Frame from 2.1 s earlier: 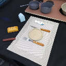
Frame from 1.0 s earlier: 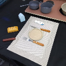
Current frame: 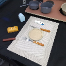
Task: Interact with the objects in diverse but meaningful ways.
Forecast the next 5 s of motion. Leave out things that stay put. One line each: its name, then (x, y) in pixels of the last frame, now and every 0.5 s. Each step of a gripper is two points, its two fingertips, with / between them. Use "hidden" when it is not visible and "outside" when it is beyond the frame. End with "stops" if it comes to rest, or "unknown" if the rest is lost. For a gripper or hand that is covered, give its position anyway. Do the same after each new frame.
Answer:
light blue milk carton: (22, 18) (22, 18) (22, 18) (22, 18) (22, 18) (22, 18) (22, 18) (22, 18) (22, 18) (23, 18) (23, 20)
gripper: (25, 1)/outside (23, 6)/(23, 0) (24, 10)/(22, 4) (24, 12)/(22, 7) (24, 15)/(23, 10) (24, 17)/(22, 12) (23, 18)/(22, 13) (23, 17)/(22, 14) (24, 16)/(24, 13) (24, 14)/(24, 10) (21, 21)/(22, 17)

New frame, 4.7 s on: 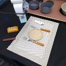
light blue milk carton: (23, 18) (23, 22) (23, 25) (23, 28) stops
yellow toy bread loaf: (13, 29) (13, 29) (13, 29) (13, 29) (13, 29) (13, 29) (13, 29) (13, 29) (13, 29) (13, 30) (11, 28)
gripper: (23, 16)/(23, 13) (22, 22)/(22, 18) (23, 25)/(24, 21) (23, 27)/(24, 22) (21, 24)/(22, 18) (12, 27)/(15, 20) (11, 28)/(14, 22) (12, 30)/(14, 23) (12, 31)/(14, 25) (12, 31)/(14, 26) (11, 29)/(12, 25)

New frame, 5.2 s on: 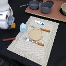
yellow toy bread loaf: (9, 26) (6, 22) (8, 24) (11, 26) (14, 30) (18, 35) (22, 41) (26, 45) hidden (26, 45) (26, 45)
gripper: (9, 27)/(11, 23) (5, 23)/(7, 19) (6, 24)/(9, 20) (10, 26)/(12, 22) (14, 30)/(15, 26) (18, 36)/(19, 31) (22, 44)/(23, 39) (25, 46)/(27, 40) (26, 47)/(31, 38) (34, 39)/(37, 30) (41, 31)/(42, 23)

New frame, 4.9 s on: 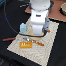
white and blue toy fish: hidden hidden (39, 23) (39, 23) (39, 23) (39, 23) (39, 23) (39, 23) (40, 21) (40, 16) (40, 13)
gripper: (40, 33)/(41, 24) (44, 28)/(45, 20) (46, 24)/(47, 17) (45, 23)/(46, 17) (42, 24)/(44, 17) (40, 24)/(42, 18) (39, 24)/(41, 19) (40, 23)/(40, 21) (41, 21)/(42, 19) (41, 16)/(42, 14) (40, 12)/(41, 10)

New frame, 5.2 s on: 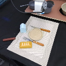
white and blue toy fish: (39, 12) (34, 11) (30, 13) (27, 15) (24, 18) (23, 19) (23, 19) (23, 19) hidden hidden hidden
gripper: (39, 12)/(40, 10) (34, 11)/(35, 9) (30, 13)/(31, 11) (26, 16)/(27, 14) (22, 18)/(23, 16) (22, 16)/(25, 12) (22, 16)/(25, 10) (21, 18)/(23, 12) (19, 21)/(22, 15) (21, 25)/(24, 19) (24, 27)/(26, 21)

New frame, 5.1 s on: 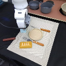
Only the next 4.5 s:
light blue milk carton: (23, 28) (23, 28) (23, 28) (23, 27) (27, 24) (32, 21) (37, 20) (41, 21) (41, 21) (41, 22)
gripper: (24, 28)/(26, 22) (23, 29)/(24, 23) (23, 30)/(24, 23) (23, 29)/(24, 24) (28, 26)/(28, 22) (33, 21)/(33, 17) (37, 21)/(37, 17) (41, 22)/(40, 18) (41, 22)/(40, 16) (38, 18)/(37, 13)

